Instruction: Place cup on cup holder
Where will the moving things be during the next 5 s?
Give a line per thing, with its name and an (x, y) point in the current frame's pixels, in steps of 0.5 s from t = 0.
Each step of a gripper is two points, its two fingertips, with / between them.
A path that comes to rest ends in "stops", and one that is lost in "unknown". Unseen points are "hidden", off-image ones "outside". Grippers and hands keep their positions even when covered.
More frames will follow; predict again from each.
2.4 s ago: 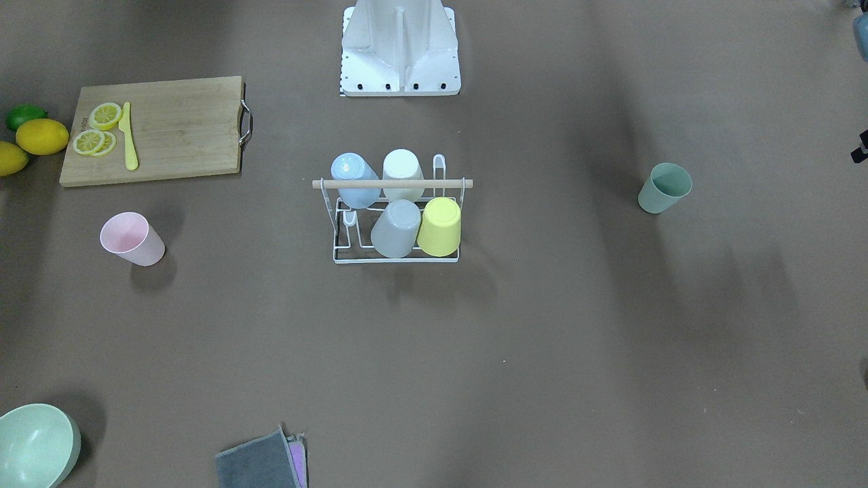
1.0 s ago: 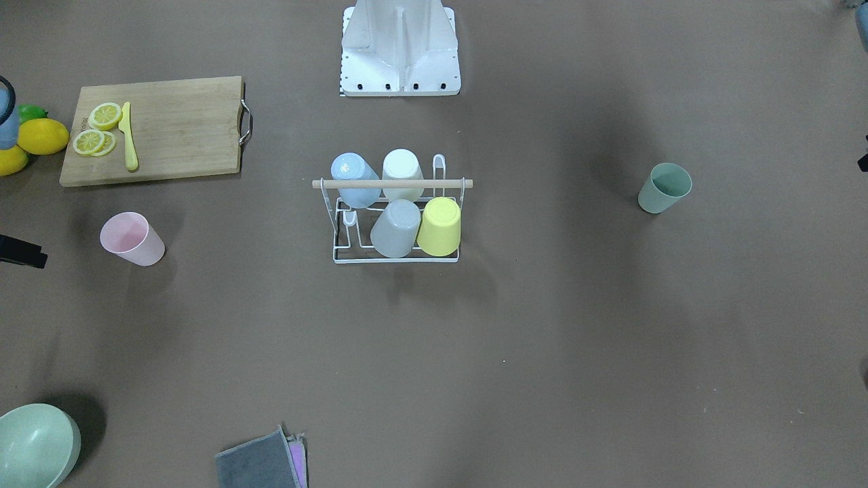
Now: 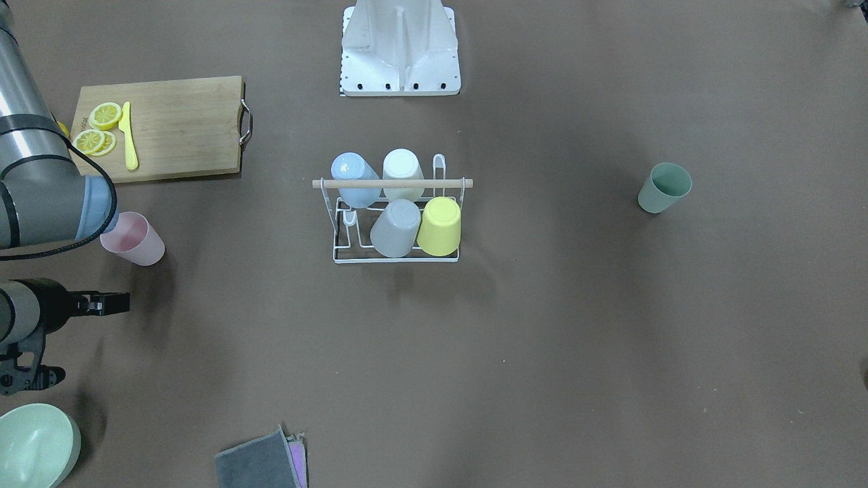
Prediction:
robot's left gripper: outside outside (855, 281)/(796, 295) (800, 258)/(744, 270) (763, 249)/(710, 258) (728, 221)/(678, 226) (706, 204)/(658, 204) (694, 197)/(648, 194) (687, 189)/(642, 186) (677, 182)/(635, 179) (668, 178)/(637, 175)
robot's right gripper: (129, 295)/(71, 295) (150, 276)/(93, 278) (146, 268)/(91, 271) (153, 268)/(102, 266) (159, 264)/(110, 260) (162, 257)/(114, 253) (163, 250)/(115, 247) (164, 245)/(117, 243) (166, 242)/(123, 239) (161, 242)/(125, 239) (149, 253)/(110, 255)

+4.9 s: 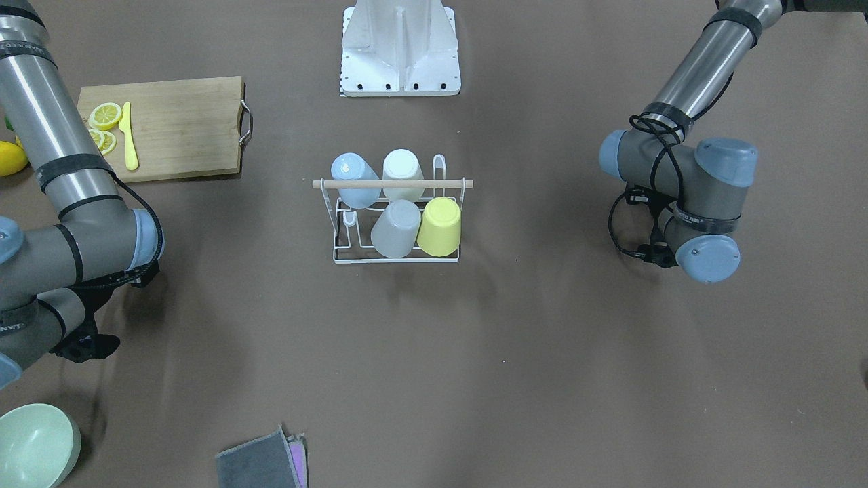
pink cup: hidden hidden (102, 274) (92, 259) (82, 243) (87, 240) (100, 241) (162, 240) (227, 239) (289, 238) (317, 228)
green cup: hidden hidden hidden hidden (698, 296) (694, 282) (687, 263) (611, 223) (533, 183) (459, 145) (447, 141)
robot's left gripper: (668, 178)/(636, 175) (676, 182)/(643, 180) (700, 211)/(667, 210) (709, 260)/(675, 257) (697, 306)/(664, 300) (719, 326)/(681, 312) (687, 291)/(648, 265) (600, 248)/(561, 217) (509, 195)/(471, 167) (465, 168)/(430, 143) (453, 164)/(418, 141)
robot's right gripper: (151, 251)/(113, 252) (129, 266)/(95, 280) (131, 272)/(108, 297) (133, 250)/(125, 288) (105, 213)/(121, 262) (82, 210)/(100, 263) (115, 207)/(129, 256) (179, 211)/(191, 256) (250, 209)/(266, 251) (304, 207)/(321, 247) (323, 203)/(341, 241)

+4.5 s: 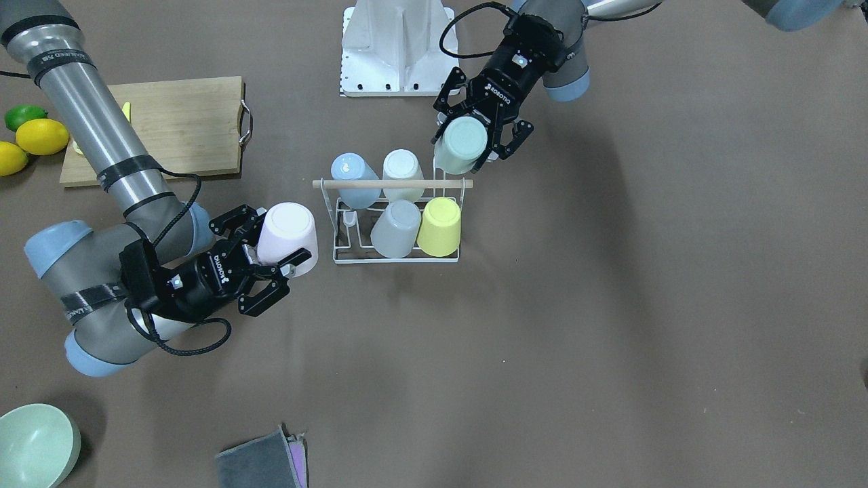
pink cup: (287, 239) (315, 229) (333, 220) (345, 210) (347, 215) (347, 223) stops
green cup: (460, 145) (448, 141) (442, 141) (442, 145) (443, 156) (443, 169) stops
robot's left gripper: (467, 169)/(431, 143) (453, 164)/(419, 141) (452, 167)/(418, 145) (453, 169)/(417, 147) (461, 168)/(413, 139) (464, 165)/(415, 136) (527, 204)/(467, 180) (624, 282)/(561, 262) (715, 305)/(656, 294) (787, 282)/(737, 276) (860, 250)/(813, 244)
robot's right gripper: (301, 207)/(318, 247) (322, 203)/(340, 242) (339, 189)/(359, 225) (348, 182)/(369, 217) (340, 180)/(367, 225) (329, 190)/(357, 242) (294, 214)/(333, 275) (258, 305)/(288, 315) (238, 328)/(223, 299) (189, 278)/(152, 263) (171, 206)/(123, 213)

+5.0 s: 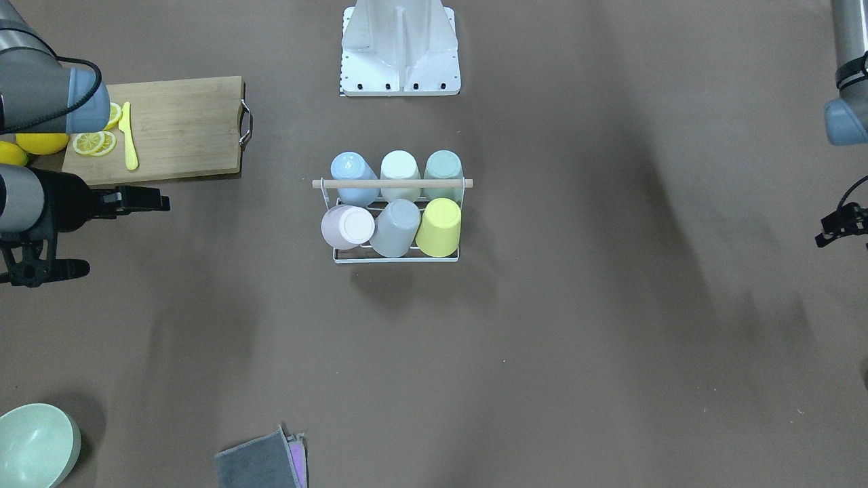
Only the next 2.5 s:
robot's left gripper: (866, 247)/(819, 241) outside outside outside outside outside
robot's right gripper: (166, 204)/(117, 212) (66, 211)/(8, 223) outside outside outside outside

